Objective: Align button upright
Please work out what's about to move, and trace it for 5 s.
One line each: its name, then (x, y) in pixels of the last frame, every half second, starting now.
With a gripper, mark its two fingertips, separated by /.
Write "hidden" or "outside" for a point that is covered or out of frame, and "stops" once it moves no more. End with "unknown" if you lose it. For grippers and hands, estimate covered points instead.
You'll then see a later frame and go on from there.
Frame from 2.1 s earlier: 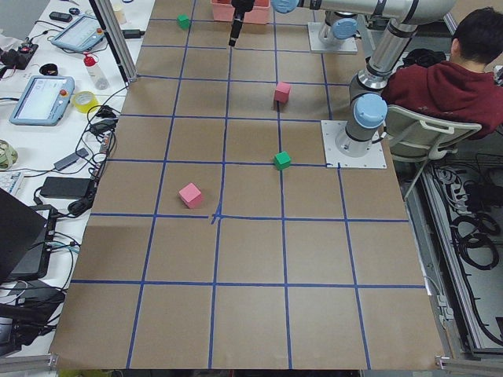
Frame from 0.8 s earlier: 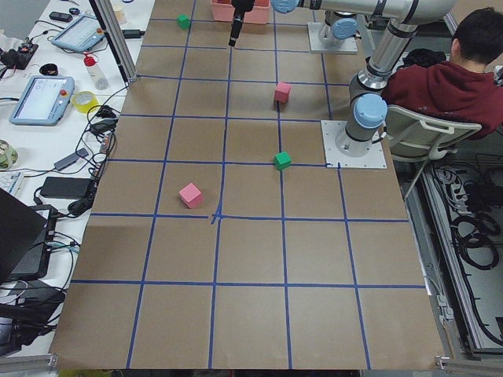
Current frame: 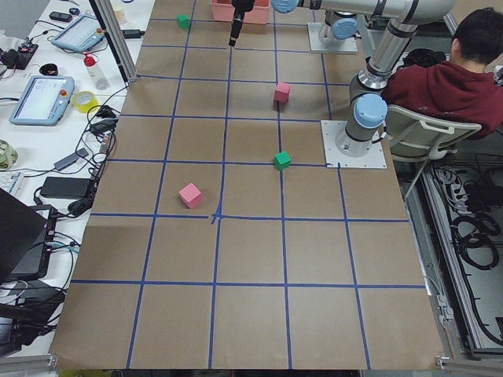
robot's right gripper: outside outside outside outside outside (244, 4)/outside (243, 8)/outside (244, 11)/(248, 1) (244, 12)/(248, 3) (245, 10)/(247, 6) outside

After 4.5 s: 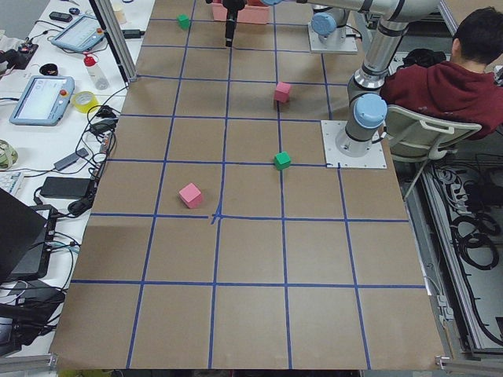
yellow and black push button: hidden hidden hidden hidden (211, 21) (210, 42) (209, 66) (210, 75) (213, 78) stops
robot's left gripper: (228, 50)/(231, 36) (228, 50)/(230, 35) (229, 52)/(231, 37) (231, 53)/(233, 38) (230, 55)/(231, 40) (231, 56)/(232, 41) (234, 57)/(235, 42) (234, 58)/(235, 42) (237, 59)/(238, 44) (237, 60)/(238, 46) (237, 66)/(237, 51)
robot's right gripper: (245, 10)/(247, 6) outside outside outside (215, 25)/(216, 20) (210, 54)/(211, 49) (211, 74)/(212, 69) (216, 82)/(217, 78) (218, 84)/(219, 79) (216, 83)/(217, 73) (211, 55)/(213, 45)

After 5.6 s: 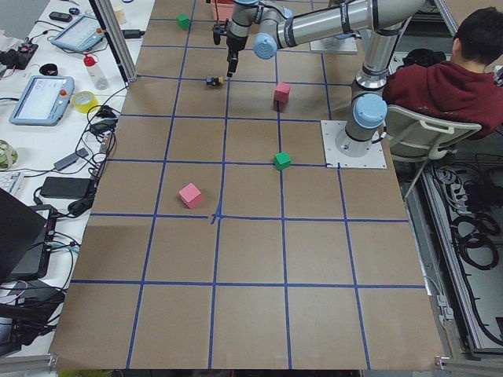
yellow and black push button: (215, 81) (215, 81) (215, 81) (215, 81) (212, 77) (206, 69) (215, 70) (224, 70) (229, 71) (227, 73) (226, 74)
robot's left gripper: (228, 78)/(228, 64) (224, 82)/(223, 69) (222, 86)/(221, 74) (221, 86)/(221, 75) (217, 79)/(217, 73) (211, 70)/(212, 65) (226, 70)/(224, 64) (234, 66)/(230, 61) (233, 71)/(228, 67) (233, 72)/(228, 68) (228, 76)/(219, 65)

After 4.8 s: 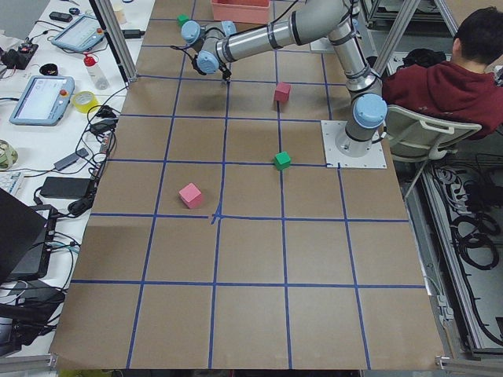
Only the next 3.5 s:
robot's left gripper: (230, 74)/(226, 68) (226, 71)/(217, 58) (235, 64)/(233, 49) (233, 55)/(237, 41) (227, 49)/(232, 35) stops

